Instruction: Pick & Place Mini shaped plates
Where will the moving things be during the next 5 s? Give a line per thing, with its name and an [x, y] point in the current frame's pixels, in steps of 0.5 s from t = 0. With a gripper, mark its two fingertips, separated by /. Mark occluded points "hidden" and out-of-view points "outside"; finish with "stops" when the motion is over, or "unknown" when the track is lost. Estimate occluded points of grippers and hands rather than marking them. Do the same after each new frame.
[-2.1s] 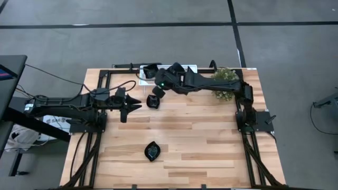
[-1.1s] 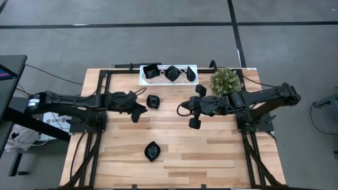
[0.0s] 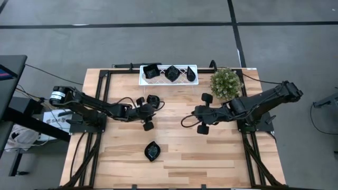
black leaf-shaped mini plate: [153, 102] [153, 102] [153, 102] [153, 102] [153, 102] [152, 106] [154, 113] [153, 112] [154, 113] [157, 123] [157, 126]
robot's left gripper: [155, 111]/[156, 114] [154, 106]/[155, 112] [151, 107]/[152, 112] [152, 108]/[153, 114] [152, 105]/[153, 110] [154, 113]/[154, 113] [156, 119]/[156, 119] [156, 117]/[156, 117] [156, 115]/[156, 115] [154, 118]/[154, 119] [151, 123]/[151, 123]
robot's right gripper: [191, 115]/[191, 114] [192, 115]/[192, 115] [192, 115]/[192, 115] [192, 114]/[192, 113] [192, 114]/[192, 113] [192, 114]/[192, 114] [192, 109]/[192, 109] [190, 109]/[191, 108] [180, 112]/[180, 112] [177, 114]/[177, 114] [177, 115]/[177, 115]

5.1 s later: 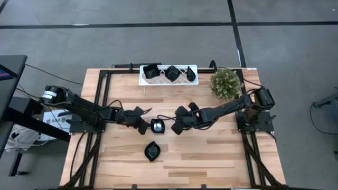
robot's left gripper: [150, 125]/[151, 126] [149, 125]/[151, 126] [147, 123]/[149, 124] [148, 123]/[150, 123] [147, 123]/[150, 124] [149, 126]/[152, 127] [152, 127]/[154, 128] [153, 121]/[156, 122] [157, 112]/[159, 113] [156, 119]/[158, 120] [147, 117]/[149, 119]

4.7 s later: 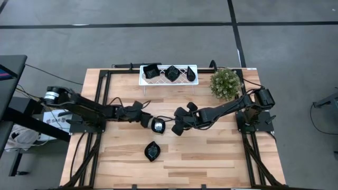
black leaf-shaped mini plate: [158, 126] [158, 126] [158, 126] [158, 126] [160, 126] [161, 127] [162, 127] [162, 127] [164, 128] [165, 128] [164, 125]
robot's left gripper: [151, 116]/[153, 117] [145, 119]/[148, 120] [146, 121]/[150, 122] [150, 123]/[154, 124] [153, 123]/[156, 124] [155, 121]/[155, 121] [155, 124]/[156, 124] [153, 126]/[157, 127] [157, 128]/[160, 128] [159, 128]/[160, 129] [159, 125]/[159, 125]

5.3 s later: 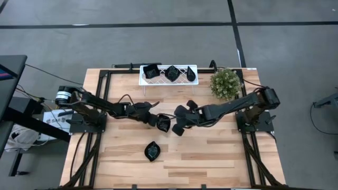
black leaf-shaped mini plate: [163, 123] [163, 113] [164, 112] [165, 116] [165, 115] [165, 114] [166, 92] [168, 83] [170, 78] [172, 74] [172, 74]
robot's left gripper: [159, 121]/[159, 122] [159, 111]/[159, 111] [159, 108]/[159, 108] [160, 111]/[160, 111] [160, 111]/[160, 111] [160, 112]/[161, 113] [147, 103]/[149, 106] [141, 101]/[143, 104] [142, 103]/[143, 105] [142, 103]/[143, 105] [143, 111]/[144, 113]
robot's right gripper: [176, 117]/[176, 117] [182, 114]/[182, 114] [170, 112]/[173, 107] [165, 112]/[169, 105] [167, 109]/[167, 108] [167, 108]/[167, 108] [171, 89]/[171, 89] [178, 61]/[178, 61] [175, 66]/[175, 66] [173, 68]/[176, 67] [169, 80]/[172, 76]

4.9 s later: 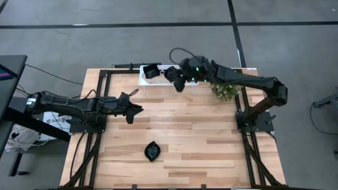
robot's left gripper: [142, 107]/[143, 109] [147, 131]/[149, 133] [145, 140]/[146, 143] [145, 143]/[148, 147] [146, 148]/[148, 151] [148, 148]/[148, 148] [151, 143]/[151, 143] [149, 143]/[149, 143] [146, 144]/[146, 144] stops
robot's right gripper: [170, 74]/[173, 71] [166, 105]/[167, 100] [169, 122]/[170, 118] [167, 136]/[169, 132] [167, 136]/[169, 132] [167, 135]/[169, 132] [165, 134]/[167, 132] [161, 137]/[163, 134] [158, 141]/[160, 138] [154, 145]/[156, 142] [154, 144]/[156, 142]

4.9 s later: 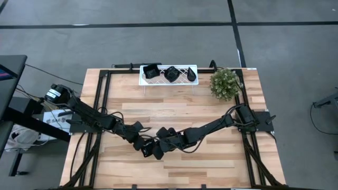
black leaf-shaped mini plate: [149, 148] [149, 149] [149, 149] [150, 149] [150, 148] [150, 148] [151, 149] [151, 151] [153, 149] [153, 139] [165, 92]
robot's left gripper: [145, 144]/[145, 144] [146, 145]/[146, 145] [146, 145]/[146, 145] [146, 145]/[146, 145] [147, 144]/[147, 144] [147, 145]/[147, 145] [147, 145]/[147, 146] [149, 142]/[150, 144] [147, 143]/[147, 145] [137, 138]/[135, 141] [140, 112]/[139, 116]
robot's right gripper: [154, 145]/[156, 142] [154, 144]/[156, 142] [155, 144]/[155, 144] [154, 145]/[155, 143] [153, 147]/[157, 142] [153, 145]/[156, 142] [155, 144]/[155, 144] [155, 145]/[155, 145] [157, 142]/[157, 142] [157, 133]/[157, 133] [168, 90]/[168, 90]

